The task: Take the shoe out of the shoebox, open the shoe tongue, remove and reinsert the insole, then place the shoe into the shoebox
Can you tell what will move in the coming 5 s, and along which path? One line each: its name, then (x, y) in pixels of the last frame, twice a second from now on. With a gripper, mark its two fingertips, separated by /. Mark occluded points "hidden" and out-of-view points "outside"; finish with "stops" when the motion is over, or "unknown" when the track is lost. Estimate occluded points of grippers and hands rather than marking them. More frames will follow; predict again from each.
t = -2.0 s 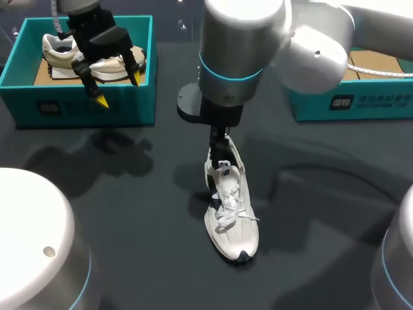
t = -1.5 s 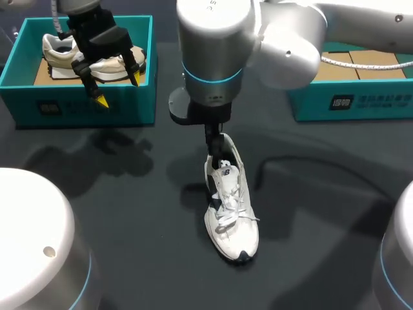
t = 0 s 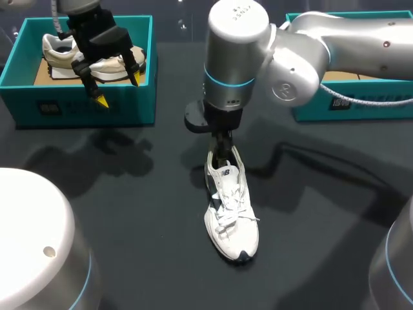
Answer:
white sneaker: (231, 203) (231, 203) (233, 198) (237, 189) (252, 174) (283, 140) (344, 80) (375, 58) (400, 38) (403, 29) (391, 33)
robot's right gripper: (220, 160)/(215, 140) (219, 162)/(216, 147) (218, 156)/(217, 151) (229, 135)/(227, 130) (236, 126)/(234, 120) (272, 86)/(270, 80) (334, 22)/(331, 16) (355, 13)/(352, 8) outside outside outside

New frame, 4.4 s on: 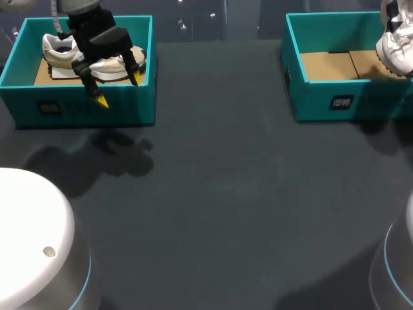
white sneaker: (405, 28) (394, 32) (381, 34) (374, 34) (369, 42) (364, 57) (364, 62) (361, 73) (359, 79) stops
robot's right gripper: outside outside outside outside outside outside outside (412, 69)/outside (405, 79)/(411, 77) (402, 86)/(407, 85) (398, 86)/(411, 83)

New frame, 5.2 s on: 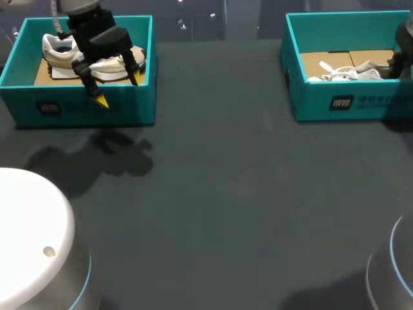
robot's left gripper: (133, 87)/(107, 107) (133, 87)/(107, 107) (133, 87)/(107, 107) (133, 87)/(107, 107) (133, 87)/(107, 107) (107, 72)/(75, 87) (80, 62)/(44, 67) (57, 50)/(21, 51) (43, 34)/(9, 32) (48, 34)/(15, 32) (55, 39)/(24, 39)
robot's right gripper: (395, 85)/outside (389, 79)/outside (392, 65)/outside (401, 69)/outside stops

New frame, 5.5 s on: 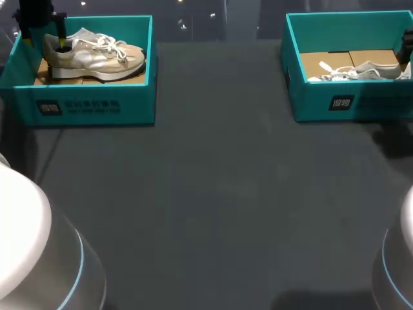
beige sneaker: (92, 57) (92, 57) (92, 57) (92, 57) (91, 56) (90, 51) (86, 30) (84, 16) (87, 13) (109, 29) (133, 59)
robot's left gripper: (59, 46)/(34, 46) (57, 52)/(37, 51) (55, 56)/(38, 55) (54, 59)/(42, 59) (51, 59)/(46, 58) (47, 54)/(42, 54) (39, 32)/(34, 32) (30, 14)/(24, 14) (32, 15)/(26, 15) (50, 28)/(44, 27) (77, 59)/(70, 58)

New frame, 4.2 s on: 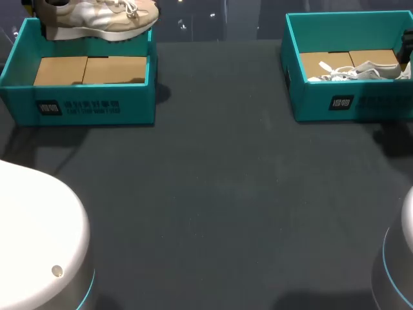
beige sneaker: (94, 14) (118, 40) (143, 72) (169, 104) (196, 130) (208, 134) (239, 169) (252, 170) (254, 191) (260, 194) (259, 196)
robot's left gripper: (39, 16)/(33, 15) (59, 41)/(52, 40) (78, 62)/(70, 61) (100, 90)/(93, 89) (130, 114)/(123, 113) (143, 124)/(136, 122) (175, 150)/(168, 149) (187, 152)/(181, 151) (192, 171)/(186, 170) (200, 177)/(195, 176) (202, 182)/(196, 181)

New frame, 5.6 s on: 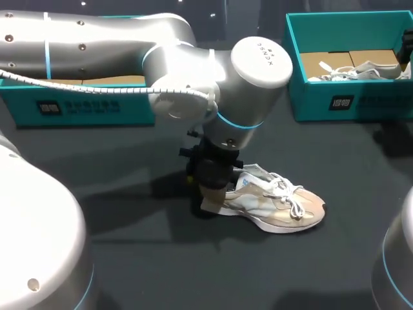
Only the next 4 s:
robot's left gripper: (207, 184)/(192, 181) (221, 171)/(185, 169) (199, 149)/(158, 155) (176, 142)/(138, 158) (160, 135)/(129, 161) (153, 146)/(132, 175) (148, 153)/(135, 184) (143, 168)/(136, 198) (144, 172)/(138, 202)

